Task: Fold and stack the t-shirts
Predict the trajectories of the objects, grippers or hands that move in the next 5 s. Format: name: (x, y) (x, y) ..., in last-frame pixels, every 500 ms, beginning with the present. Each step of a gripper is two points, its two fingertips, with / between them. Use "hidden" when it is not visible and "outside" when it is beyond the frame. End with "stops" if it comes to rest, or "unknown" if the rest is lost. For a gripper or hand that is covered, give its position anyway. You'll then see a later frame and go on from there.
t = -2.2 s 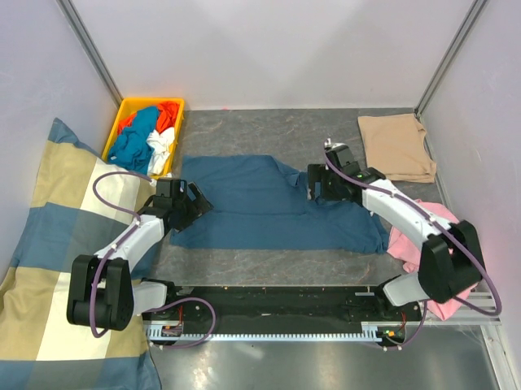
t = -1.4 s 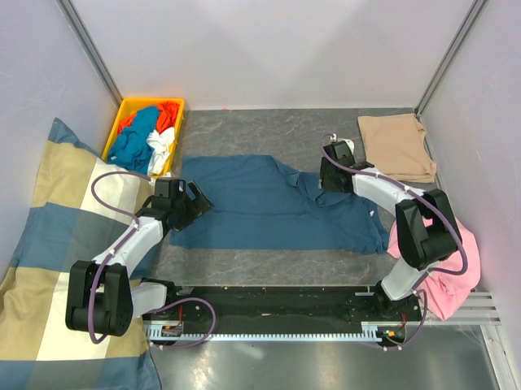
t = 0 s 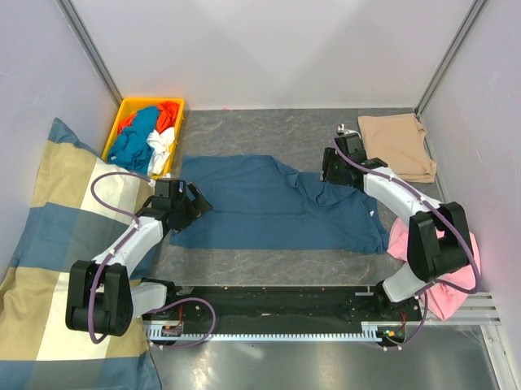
robot's left gripper: (191, 222)/(211, 207) (191, 222)/(211, 207) (191, 222)/(211, 208) (191, 222)/(211, 208) (191, 222)/(211, 208) (187, 214)/(208, 199) (178, 174)/(197, 162) (181, 163)/(199, 156) (176, 151)/(194, 145) (176, 158)/(193, 151) (175, 164)/(192, 156)
robot's right gripper: (321, 177)/(336, 179) (318, 183)/(332, 185) (316, 186)/(329, 188) (316, 184)/(327, 186) (318, 187)/(324, 188) (321, 184)/(321, 184) (322, 183)/(322, 183) (322, 184)/(322, 184) (320, 187)/(320, 187) stops

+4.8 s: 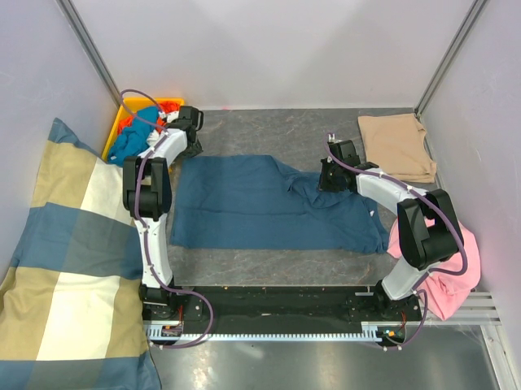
dark blue t-shirt: (274, 207) (274, 207) (274, 207) (274, 207) (277, 205) (279, 212) (281, 216) stops
robot's left gripper: (174, 163)/(191, 156) (176, 163)/(190, 157) (179, 165)/(189, 161) (184, 164)/(184, 164) (180, 172)/(180, 172) (176, 177)/(176, 177) (173, 191)/(173, 191) (174, 204)/(174, 204) (173, 212)/(173, 212) (160, 225)/(182, 208) (164, 212)/(185, 194)
robot's right gripper: (319, 188)/(319, 188) (319, 188)/(319, 188) (319, 188)/(319, 188) (319, 188)/(319, 188) (352, 171)/(352, 171) (375, 176)/(375, 176) (382, 184)/(382, 184) (377, 205)/(377, 205) (376, 210)/(376, 210) (371, 207)/(386, 215) (354, 201)/(373, 208)

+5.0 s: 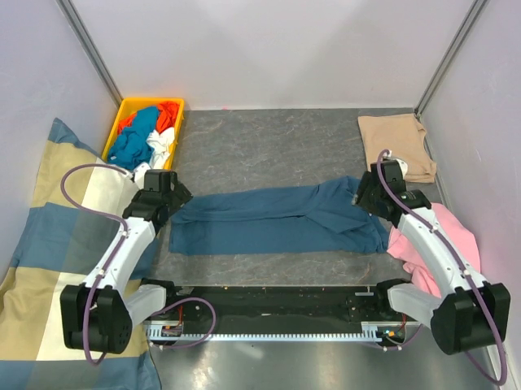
dark blue t-shirt: (282, 219) (282, 219) (282, 219) (282, 219) (282, 220) (284, 222) (250, 187) (243, 171) (240, 173) stops
robot's left gripper: (164, 212)/(186, 194) (207, 204)/(232, 195) (240, 188)/(264, 185) (292, 170)/(310, 178) (312, 186)/(324, 195) (322, 197)/(322, 197) (275, 147)/(275, 147) (242, 132)/(256, 119) (219, 140)/(241, 132) (207, 148)/(230, 142) (200, 148)/(223, 141)
robot's right gripper: (354, 201)/(373, 208) (312, 205)/(334, 207) (313, 203)/(336, 206) (346, 174)/(373, 185) (349, 181)/(376, 191) (351, 183)/(379, 193) (351, 185)/(378, 197) (340, 194)/(367, 204) (277, 229)/(302, 235) (219, 237)/(241, 242) (206, 228)/(219, 232)

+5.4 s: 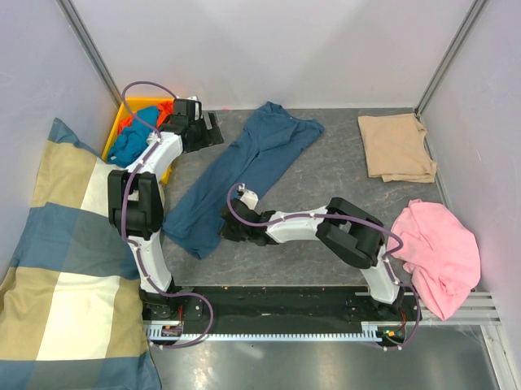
dark blue t-shirt: (239, 175) (271, 193) (282, 199) stops
robot's left gripper: (199, 148)/(222, 141) (200, 162)/(223, 154) (203, 175)/(226, 166) (213, 189)/(236, 183) (213, 191)/(236, 184) (213, 191)/(236, 184) (213, 191)/(236, 184) (214, 192)/(237, 185) (215, 193)/(238, 186) (221, 209)/(245, 204) (228, 254)/(251, 250)
robot's right gripper: (222, 232)/(222, 232) (282, 250)/(282, 250) (311, 250)/(336, 252) (285, 240)/(297, 240) (276, 256)/(287, 254) (274, 260)/(284, 259) (280, 261)/(281, 261) (292, 260)/(295, 260) (284, 265)/(298, 264) (276, 267)/(290, 266) (294, 262)/(308, 262)

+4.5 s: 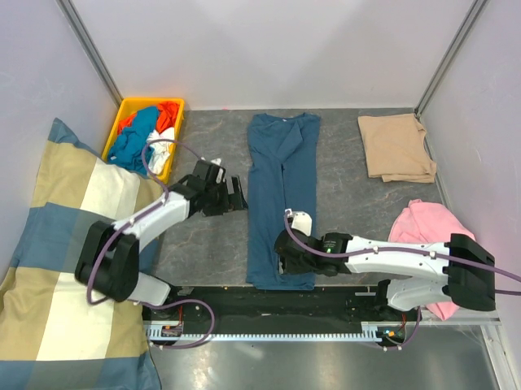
dark blue t-shirt: (282, 199) (282, 199) (282, 199) (282, 199) (282, 199) (282, 199) (282, 200) (282, 201) (282, 202) (282, 197) (282, 181)
robot's left gripper: (223, 212)/(247, 207) (228, 256)/(252, 253) (242, 272)/(263, 269) (254, 274)/(254, 274) (254, 274)/(254, 274) (255, 274)/(255, 274) (254, 275)/(254, 275) (253, 275)/(253, 275) (249, 275)/(249, 275) (266, 253)/(266, 253) (258, 204)/(258, 204)
robot's right gripper: (277, 267)/(291, 265) (295, 263)/(309, 263) (304, 262)/(318, 264) (311, 273)/(325, 275) (302, 274)/(322, 280) (303, 279)/(319, 284) (305, 282)/(312, 285) (309, 284)/(310, 284) (315, 281)/(315, 281) (308, 258)/(309, 258) (319, 214)/(320, 214)

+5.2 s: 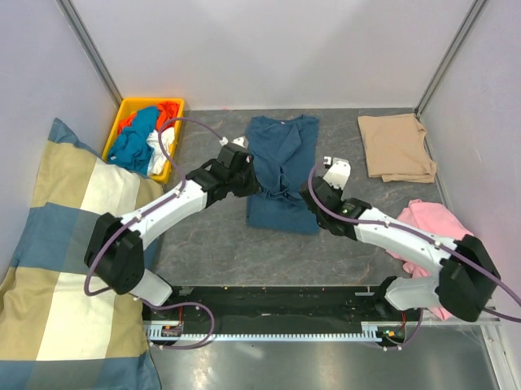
dark blue t-shirt: (282, 174) (282, 171) (282, 171) (282, 171) (282, 171) (282, 171) (282, 171) (282, 171) (277, 187) (271, 209) (270, 213)
robot's left gripper: (261, 189)/(261, 189) (259, 180)/(259, 180) (233, 168)/(255, 159) (231, 209)/(253, 202) (240, 216)/(261, 209) (239, 222)/(258, 216) (242, 222)/(256, 217) (249, 216)/(260, 213) (252, 227)/(252, 227) (251, 267)/(251, 267) (245, 264)/(245, 264)
robot's right gripper: (319, 196)/(319, 197) (308, 178)/(308, 178) (313, 164)/(337, 170) (315, 195)/(340, 201) (314, 220)/(332, 225) (311, 220)/(325, 224) (309, 219)/(320, 223) (311, 222)/(317, 224) (315, 232)/(315, 232) (318, 255)/(318, 255) (310, 264)/(310, 264)

